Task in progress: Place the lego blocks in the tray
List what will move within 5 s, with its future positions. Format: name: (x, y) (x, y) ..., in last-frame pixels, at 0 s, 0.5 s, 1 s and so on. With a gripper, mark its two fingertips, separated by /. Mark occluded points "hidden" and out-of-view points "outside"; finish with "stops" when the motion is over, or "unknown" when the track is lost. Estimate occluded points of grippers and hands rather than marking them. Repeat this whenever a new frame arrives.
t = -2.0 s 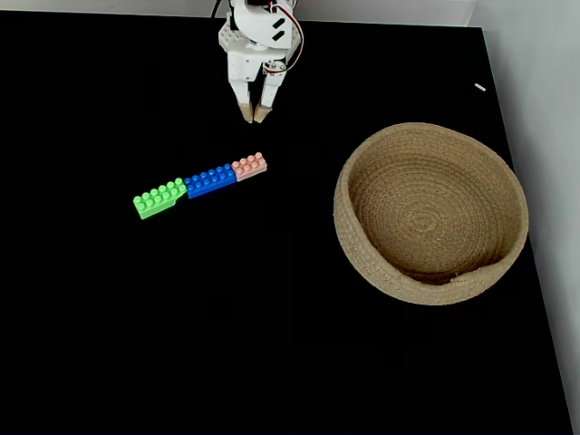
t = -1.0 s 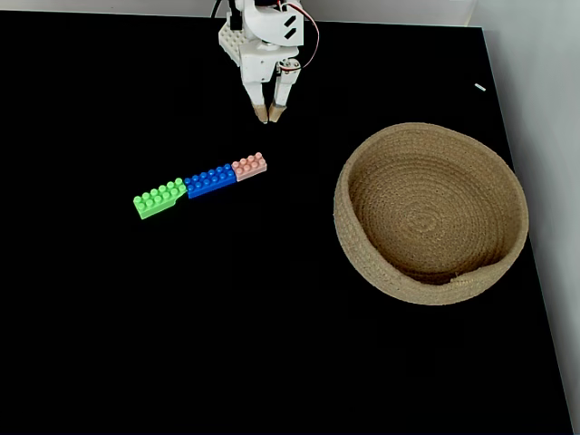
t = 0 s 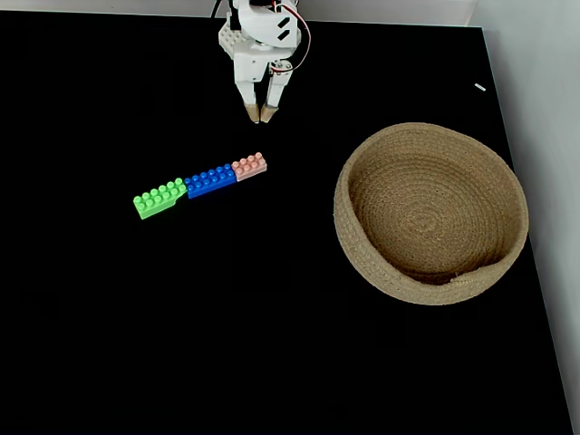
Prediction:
pink lego block: (249, 167) (249, 167) (249, 167) (249, 167) (249, 167) (251, 164) (254, 156) (258, 149) (294, 150) (401, 157) (480, 263)
white robot gripper: (256, 122)/(263, 121) (257, 124)/(273, 128) (257, 125)/(284, 135) (257, 127)/(295, 141) (246, 139)/(275, 163) (241, 145)/(264, 173) (245, 144)/(265, 167) (249, 143)/(267, 161) (282, 150)/(304, 161) (389, 167)/(417, 162) (348, 182)/(411, 173)

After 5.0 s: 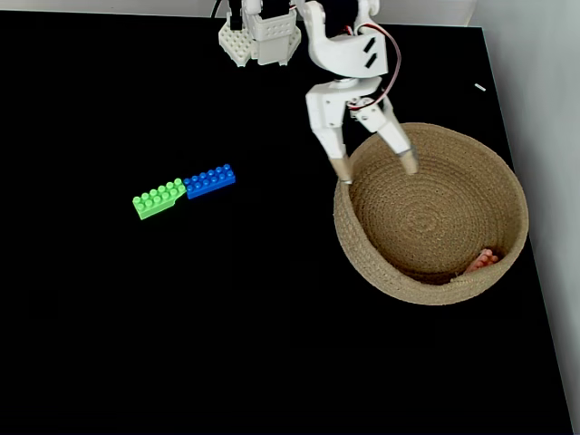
blue lego block: (209, 181) (209, 181) (209, 181) (209, 181) (209, 180) (209, 175) (254, 172) (389, 181) (415, 235) stops
white robot gripper: (348, 182)/(411, 173) (216, 171)/(247, 200) (202, 162)/(226, 198) (203, 160)/(227, 194) (203, 165)/(222, 196) (206, 168)/(218, 188) (247, 166)/(266, 182) (367, 174)/(402, 174) (348, 178)/(408, 178) (194, 164)/(223, 195) (159, 168)/(183, 204)

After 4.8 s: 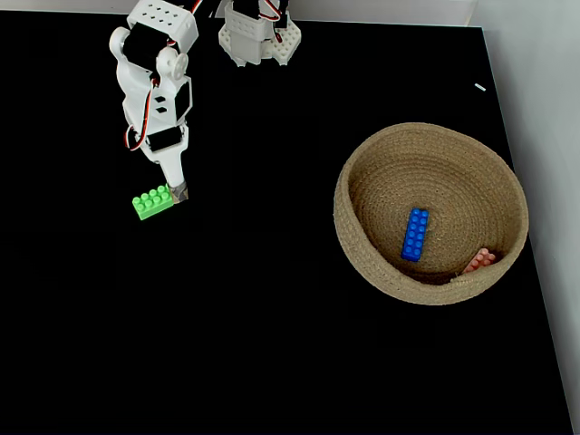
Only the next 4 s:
green lego block: (159, 198) (159, 198) (159, 200) (158, 201) (191, 199) (338, 185) (379, 209) (384, 229) (384, 229)
white robot gripper: (158, 163)/(179, 201) (161, 175)/(188, 209) (161, 182)/(180, 211) (161, 190)/(173, 213) (189, 189)/(208, 211) (327, 186)/(356, 191) (341, 175)/(366, 176) (297, 158)/(311, 159) (251, 146)/(257, 146)

